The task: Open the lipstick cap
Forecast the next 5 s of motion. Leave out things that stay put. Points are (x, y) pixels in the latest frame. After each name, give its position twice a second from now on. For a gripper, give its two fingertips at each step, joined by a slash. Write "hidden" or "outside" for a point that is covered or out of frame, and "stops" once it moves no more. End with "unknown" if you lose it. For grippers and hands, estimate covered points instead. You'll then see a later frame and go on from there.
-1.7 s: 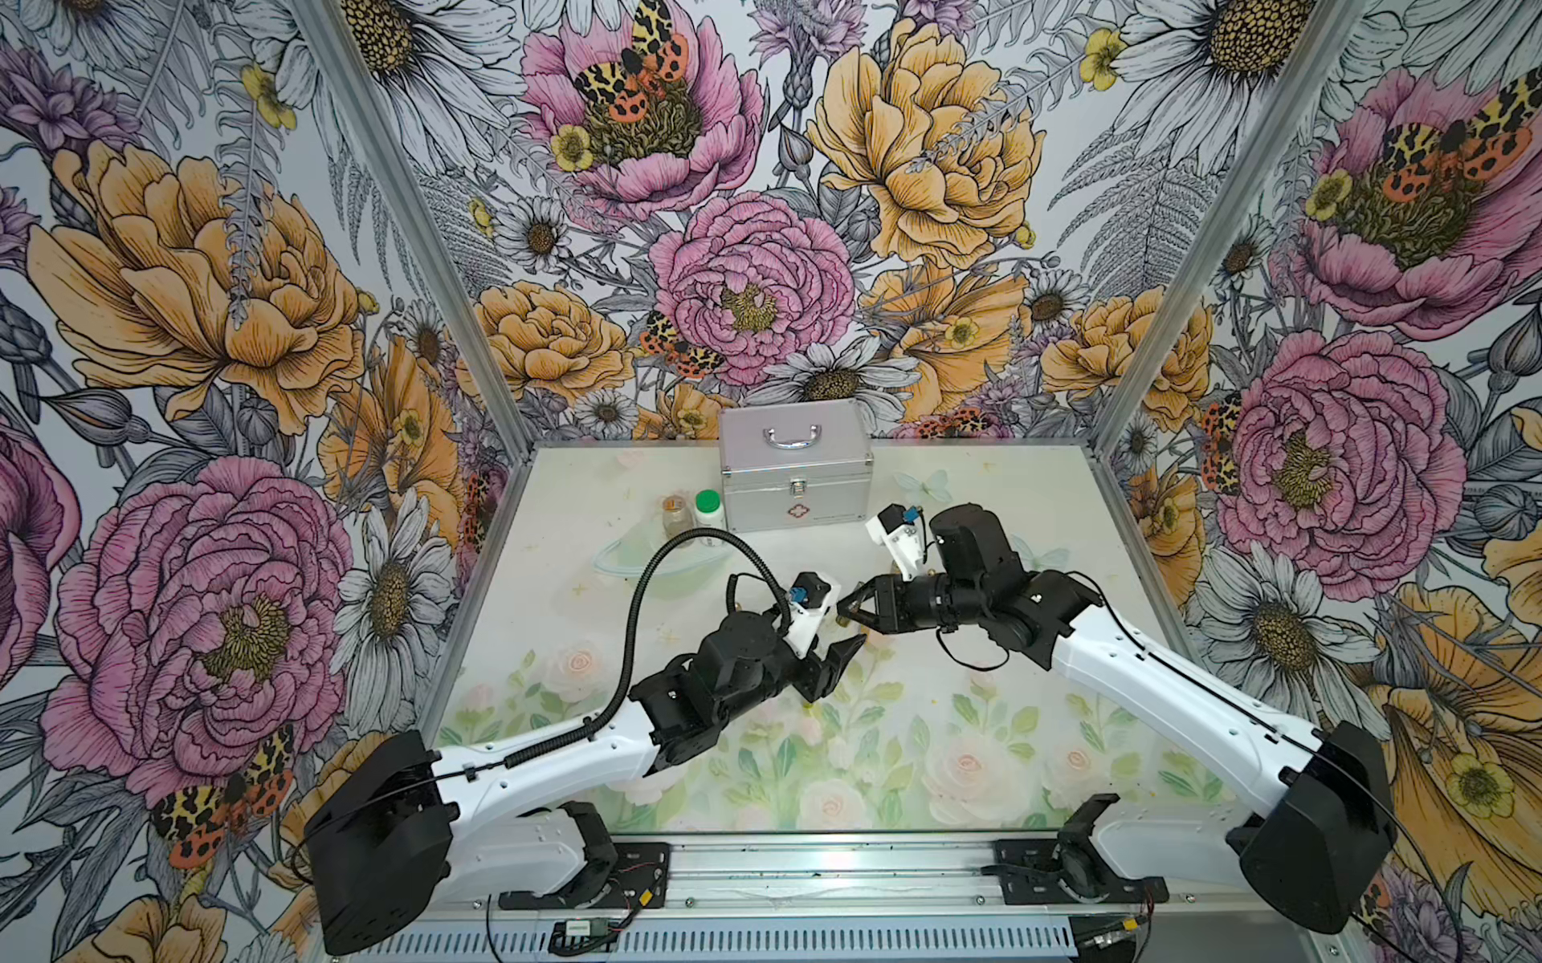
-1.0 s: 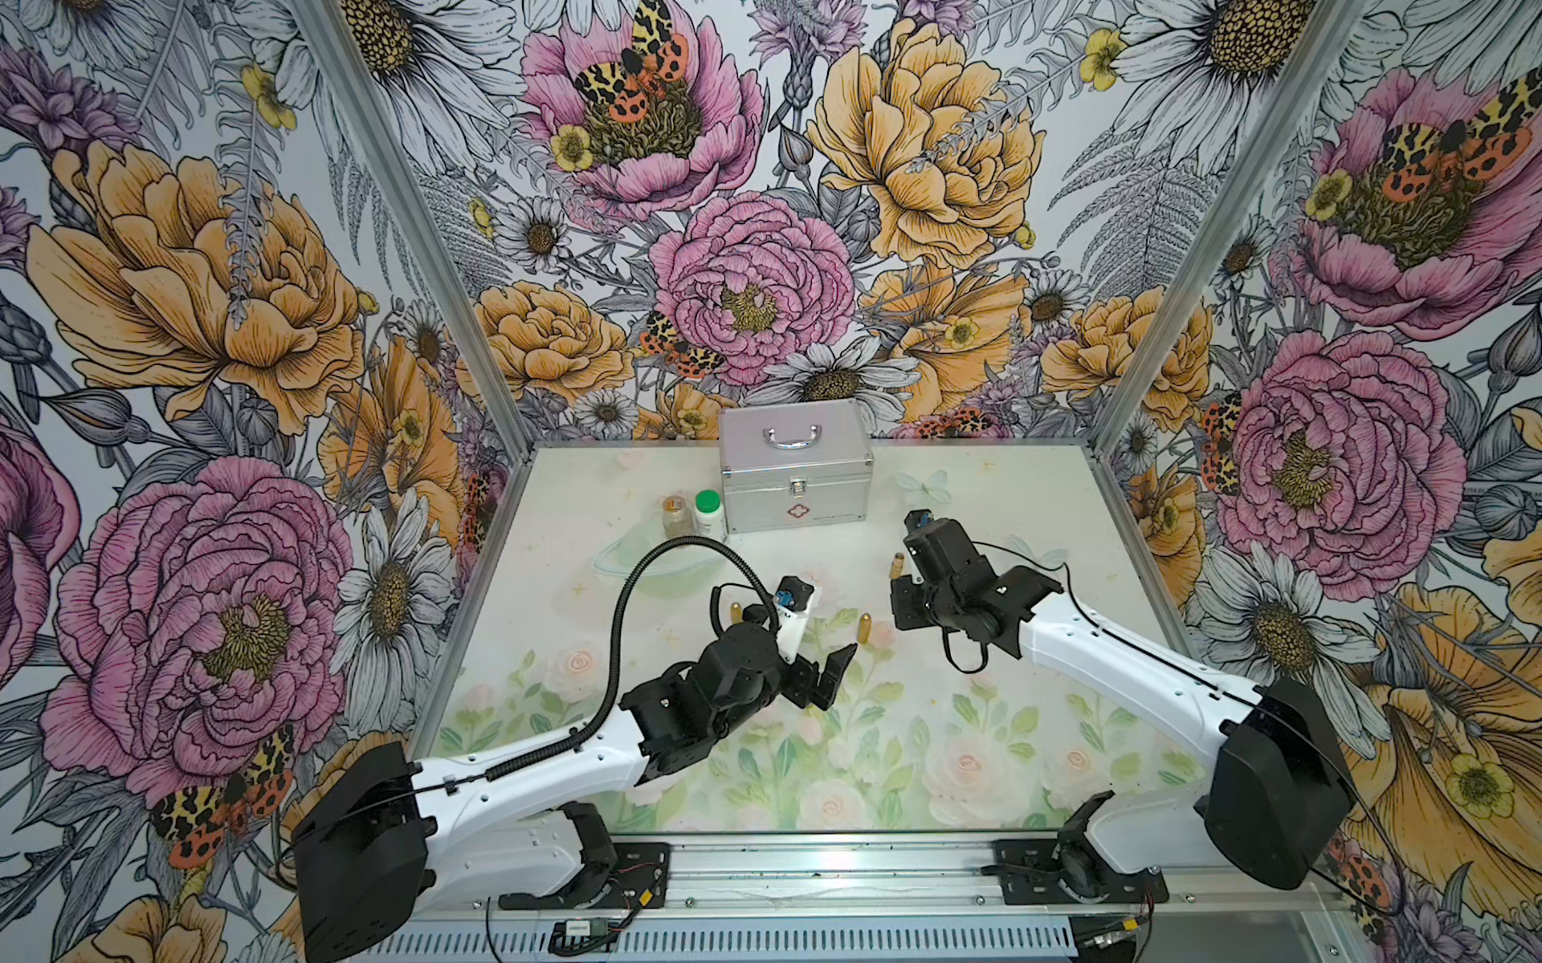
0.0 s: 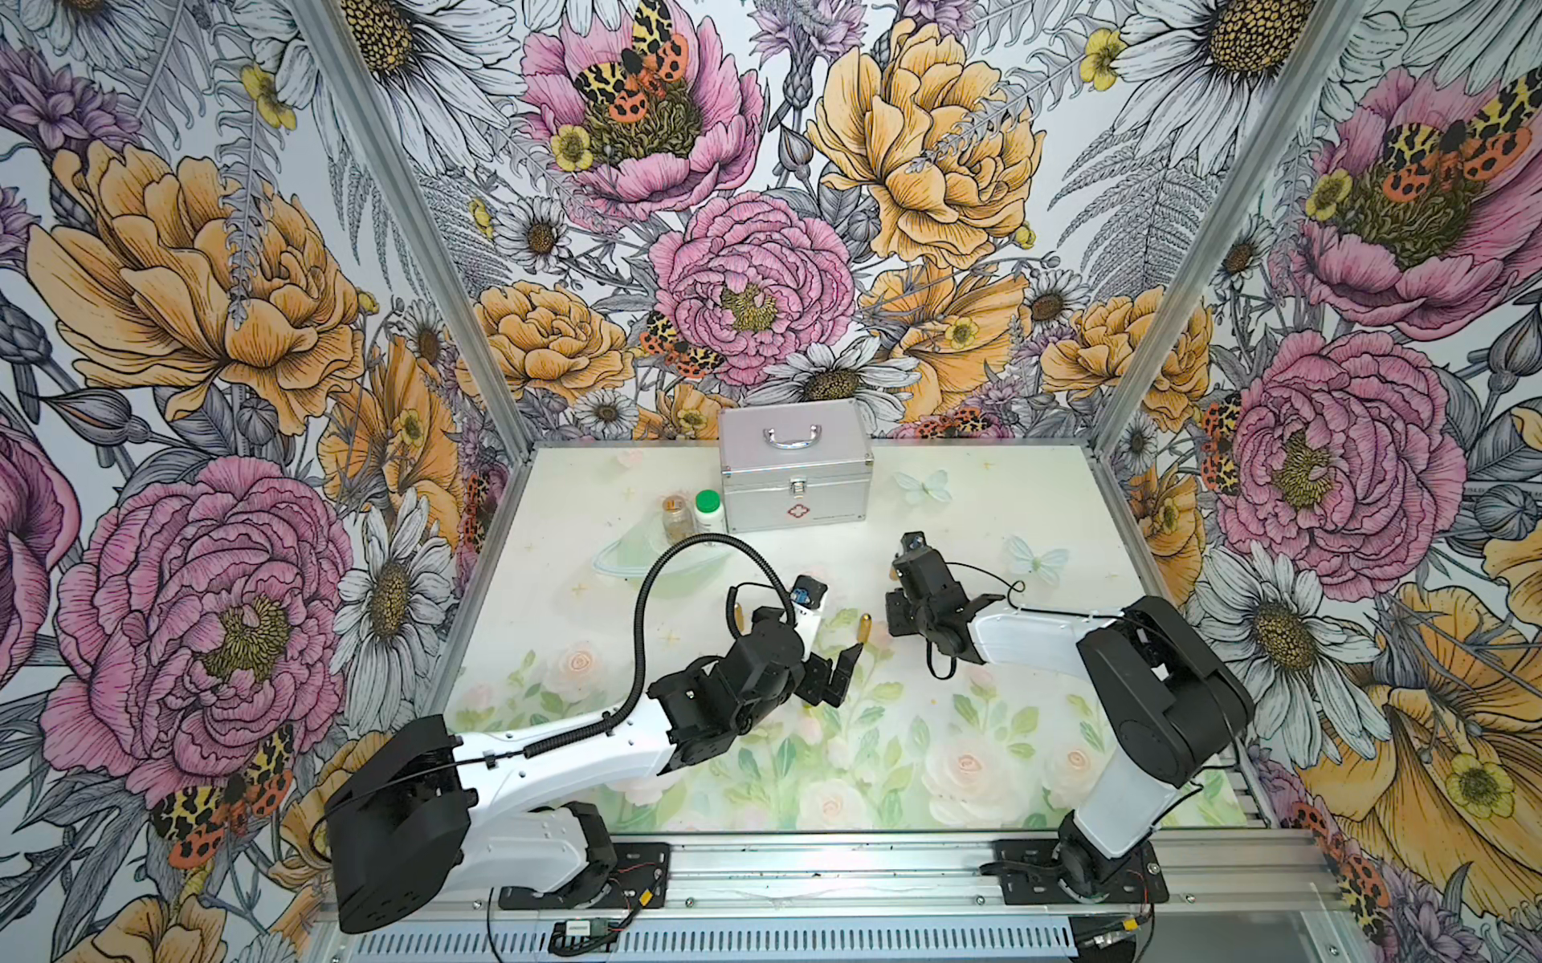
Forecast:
robot's left gripper: (802, 615)/(861, 648) (801, 612)/(860, 646) (800, 610)/(860, 643) (797, 606)/(858, 638) (773, 605)/(834, 634) (766, 618)/(827, 645) (764, 621)/(825, 648) (762, 621)/(823, 648) (761, 621)/(823, 647) (766, 620)/(826, 652) (820, 620)/(858, 654)
robot's right gripper: (899, 602)/(909, 600) (894, 600)/(905, 599) (893, 602)/(907, 600) (893, 596)/(914, 594) (878, 591)/(907, 591) (852, 618)/(886, 618) (853, 624)/(878, 624) (856, 629)/(874, 628) (860, 628)/(873, 627) (861, 618)/(874, 617) (874, 611)/(886, 610)

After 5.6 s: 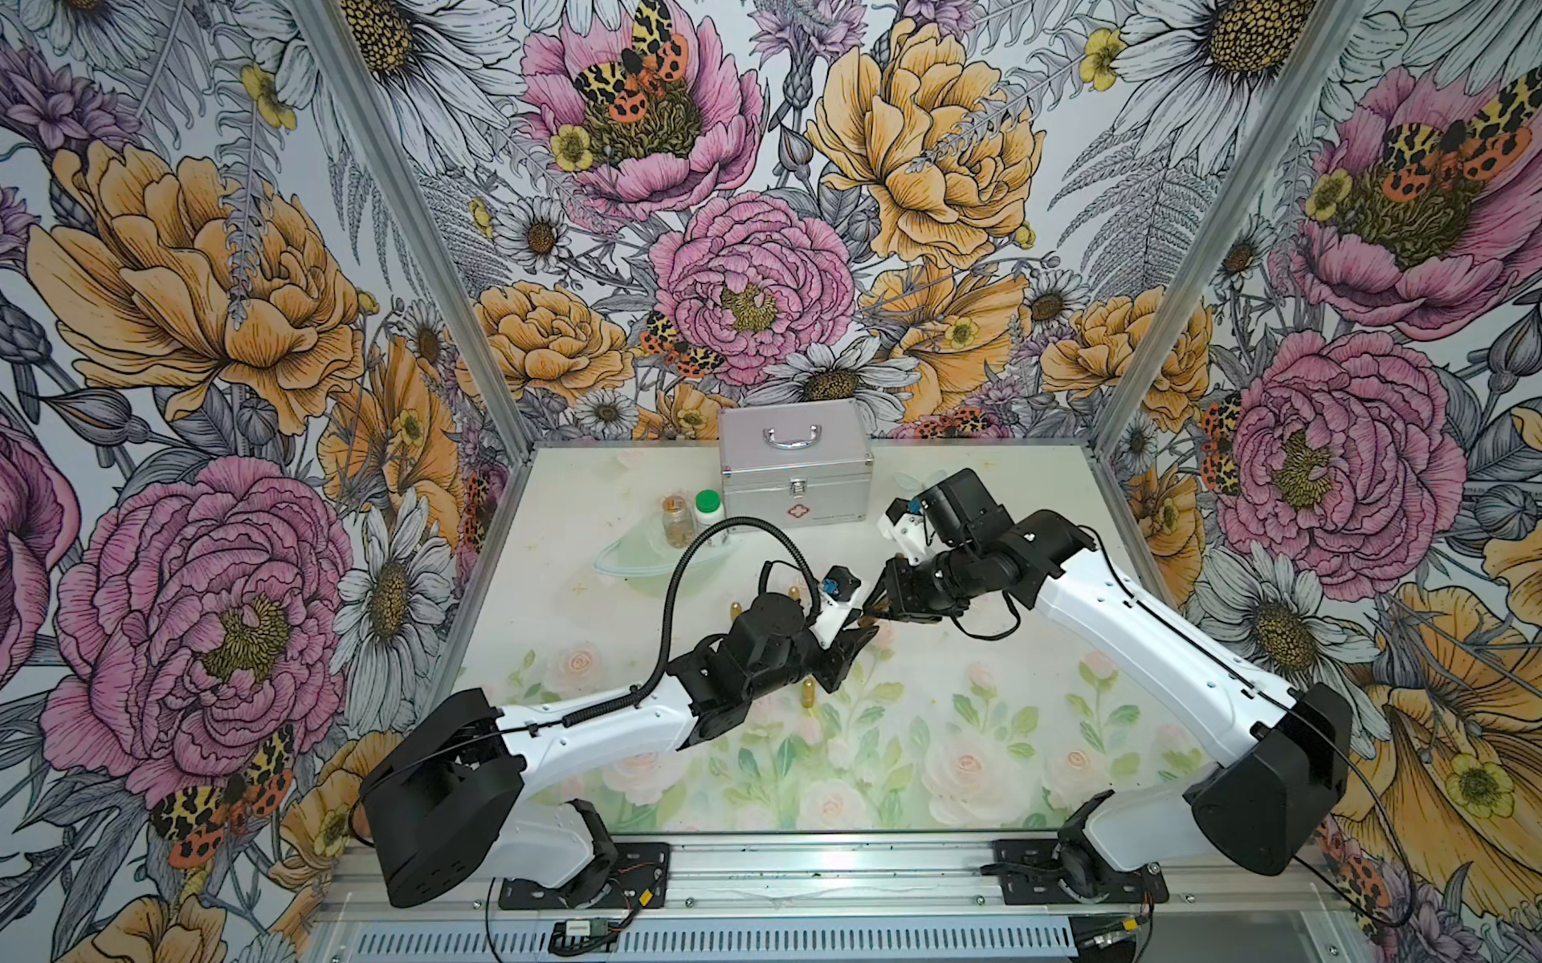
gold lipstick cap 2: (879, 599) (881, 598) (882, 590) (882, 592) (880, 592) (884, 588) (911, 563) hidden hidden hidden hidden
robot's left gripper: (862, 614)/(877, 630) (869, 616)/(878, 625) (865, 621)/(874, 630) (864, 621)/(873, 630) (861, 621)/(871, 631) (857, 622)/(866, 632) (845, 639)/(855, 648) stops
robot's right gripper: (866, 610)/(878, 611) (864, 606)/(876, 607) (866, 595)/(886, 596) (867, 596)/(880, 597) (867, 595)/(876, 595) (866, 594)/(876, 595) (896, 562)/(906, 564) (927, 638)/(939, 639) stops

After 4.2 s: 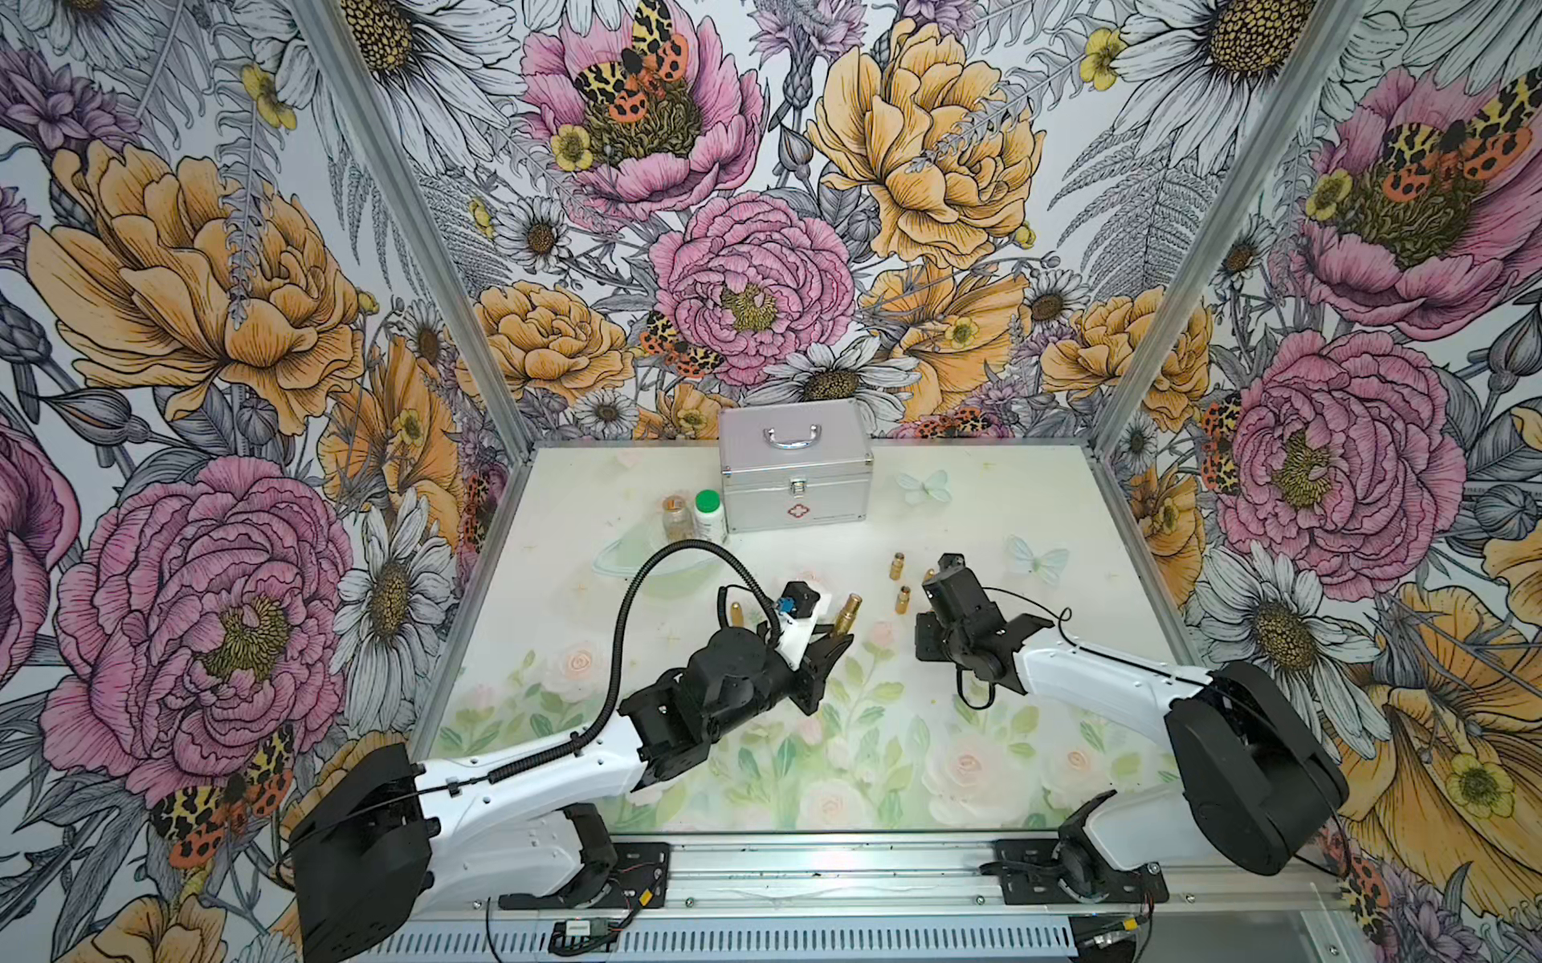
gold lipstick body 2: (846, 616) (847, 616) (848, 616) (850, 615) (856, 611) (861, 607) (863, 607) (870, 601) (877, 595) hidden hidden
robot's left gripper: (842, 630)/(852, 639) (843, 631)/(853, 639) (843, 631)/(853, 640) (843, 631)/(853, 640) (850, 625)/(860, 634) (856, 623)/(866, 632) (857, 619)/(867, 628) (855, 617)/(868, 629) (809, 603)/(864, 645) (772, 608)/(833, 637) (768, 610)/(828, 634)
robot's right gripper: (926, 631)/(936, 631) (924, 639)/(935, 639) (920, 644)/(940, 644) (916, 609)/(943, 610) (872, 614)/(892, 611) (851, 612)/(866, 611) (852, 610)/(861, 610) (854, 608)/(862, 607) (882, 580)/(892, 579) (896, 605)/(907, 603) (888, 605)/(898, 603)

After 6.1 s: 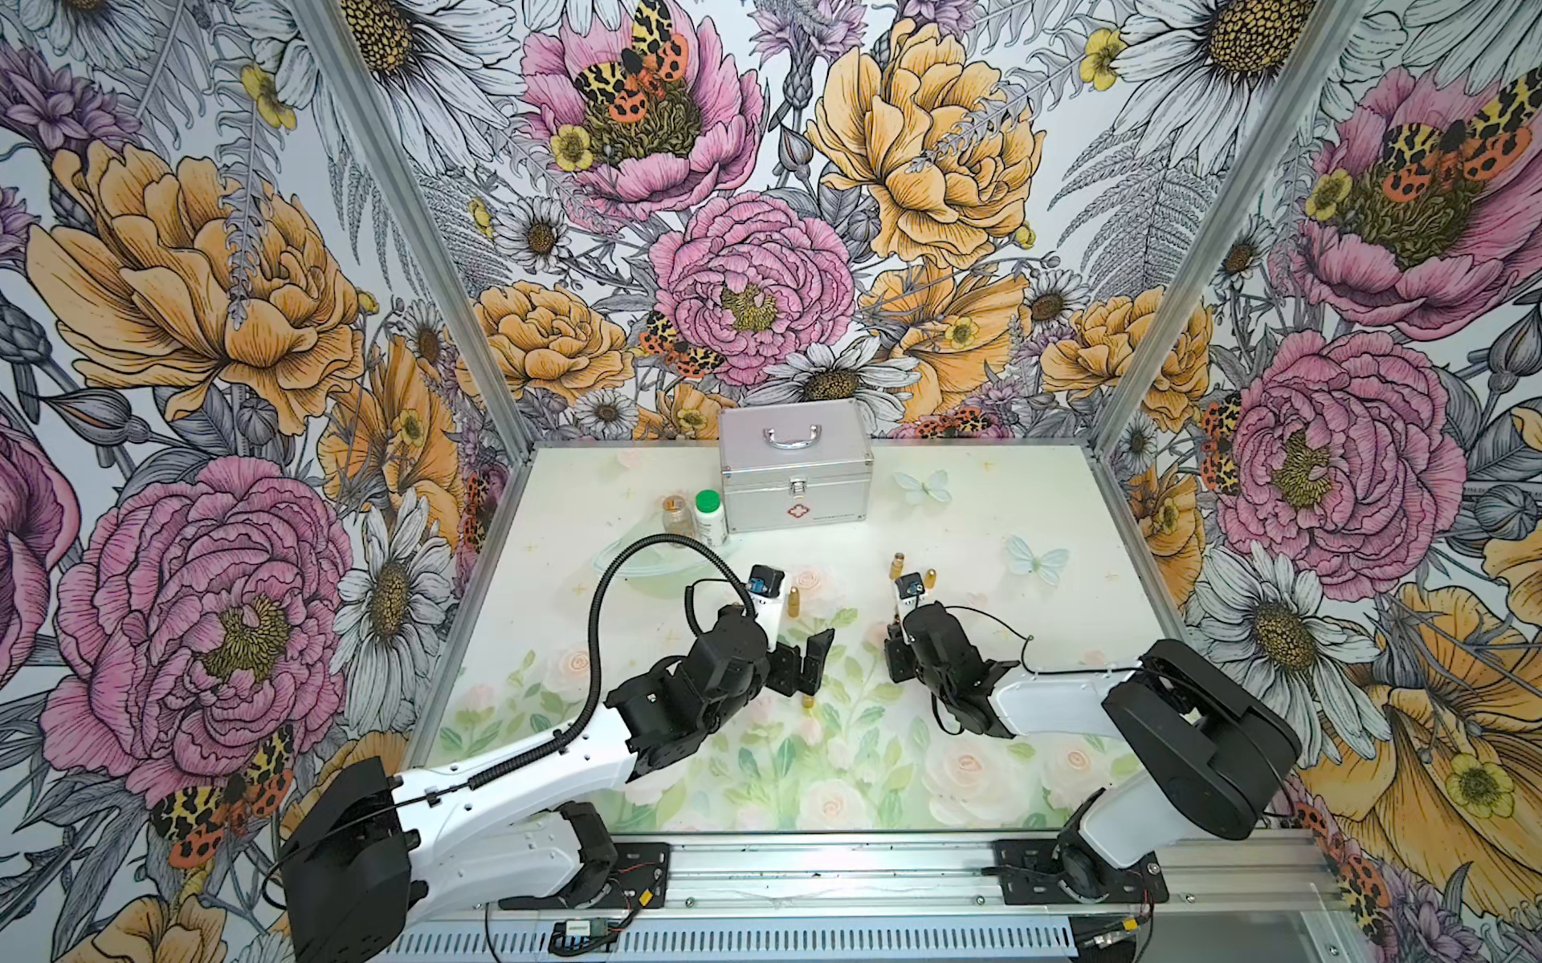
robot's left gripper: (770, 609)/(832, 633) (770, 609)/(832, 634) (770, 610)/(831, 634) (770, 608)/(831, 632) (752, 603)/(814, 624) (732, 614)/(796, 631) (706, 626)/(771, 637) stops
robot's right gripper: (890, 630)/(901, 627) (889, 633)/(900, 630) (886, 635)/(901, 631) (884, 637)/(906, 631) (874, 606)/(904, 597) (817, 647)/(850, 634) (797, 688)/(833, 680) (794, 698)/(821, 692) (799, 701)/(819, 696) (802, 697)/(815, 693) (807, 674)/(819, 671)

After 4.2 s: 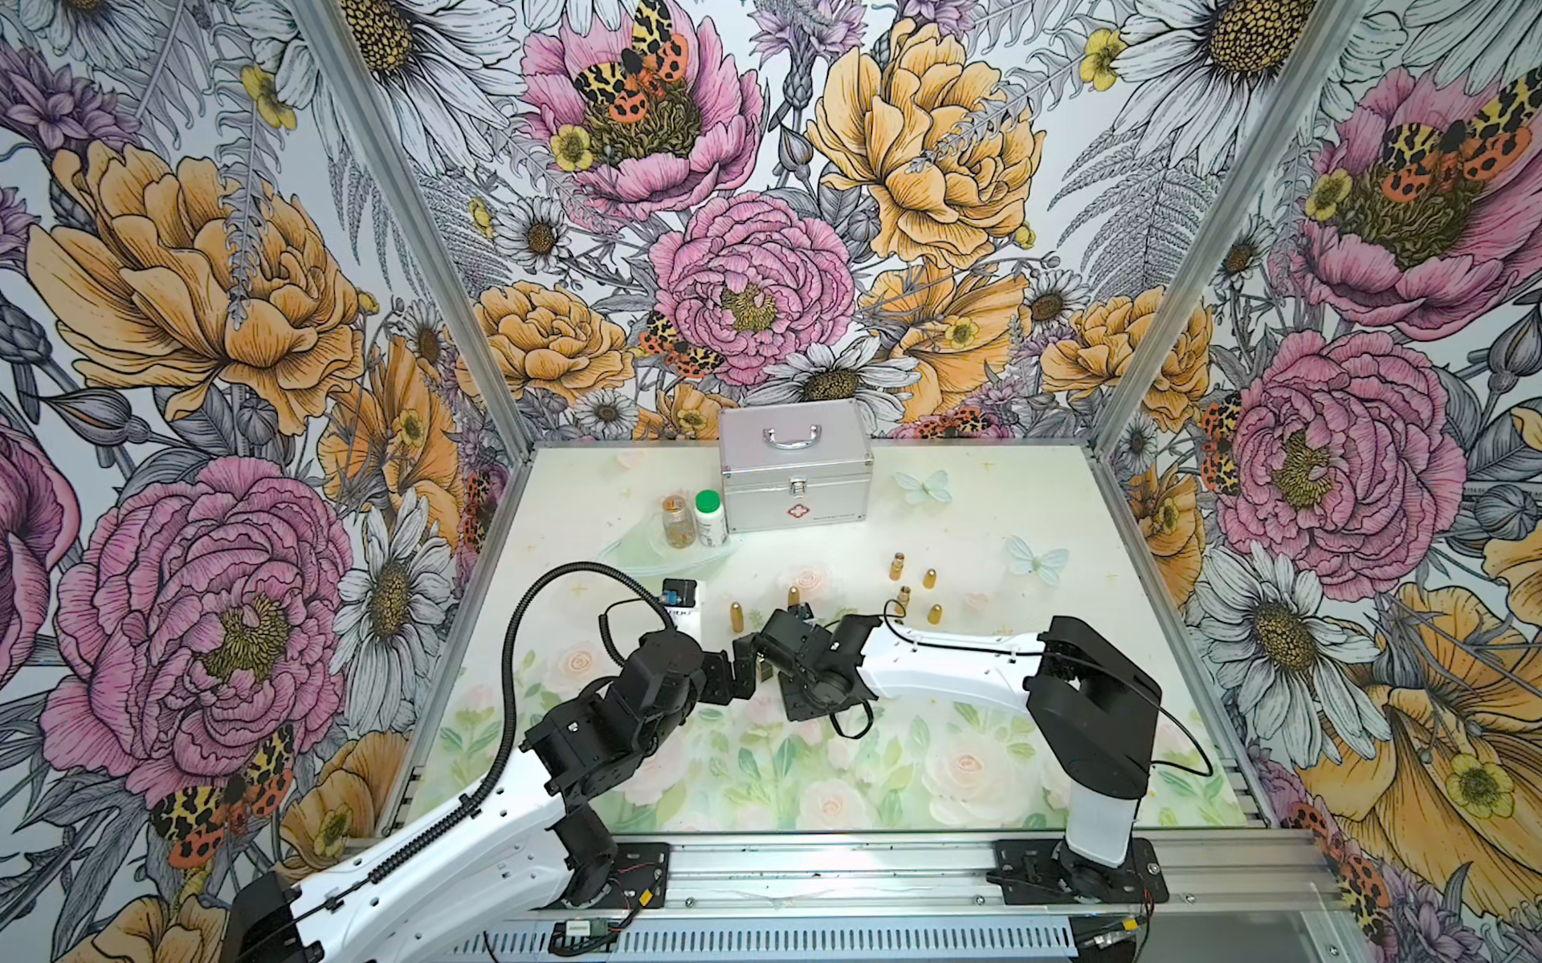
gold lipstick cap 3: hidden hidden hidden hidden (874, 631) (872, 630) (870, 625) (870, 617) (870, 615) (870, 614) (879, 592)
robot's left gripper: (694, 632)/(758, 639) (693, 631)/(757, 638) (718, 623)/(779, 642) (800, 633)/(835, 668) (837, 649)/(853, 672) (857, 646)/(866, 660) (858, 646)/(866, 656) (855, 644)/(862, 655) (851, 644)/(859, 654) (847, 642)/(855, 652) (827, 649)/(836, 659)
robot's right gripper: (799, 700)/(817, 696) (802, 695)/(815, 692) (823, 659)/(835, 657) (858, 637)/(869, 635) (859, 640)/(869, 640) (853, 644)/(863, 644) (851, 640)/(869, 639) (853, 626)/(871, 624) (855, 622)/(866, 621) (854, 618)/(864, 617) (864, 597)/(873, 597)

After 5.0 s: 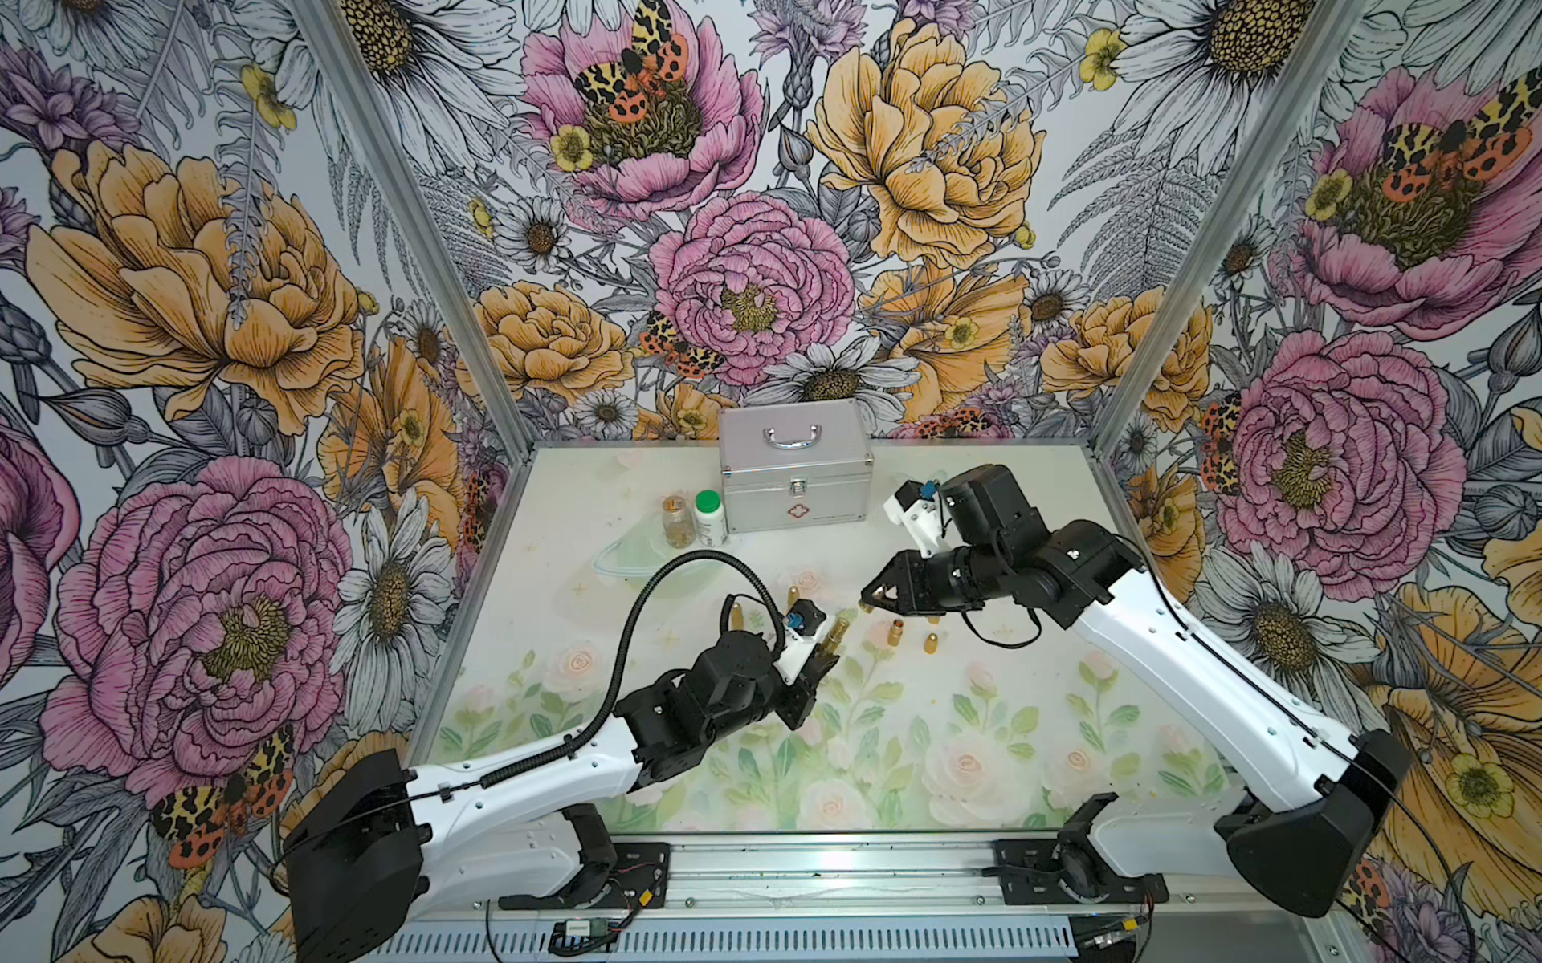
gold lipstick cap 3: (879, 592) hidden hidden hidden hidden hidden (911, 681) stops
robot's right gripper: (864, 597)/(873, 597) (902, 623)/(913, 623) (920, 677)/(931, 677) (906, 674)/(916, 673) (903, 682)/(918, 680) (898, 674)/(926, 671) (871, 639)/(902, 634) (842, 634)/(867, 631) (837, 639)/(854, 639) stops

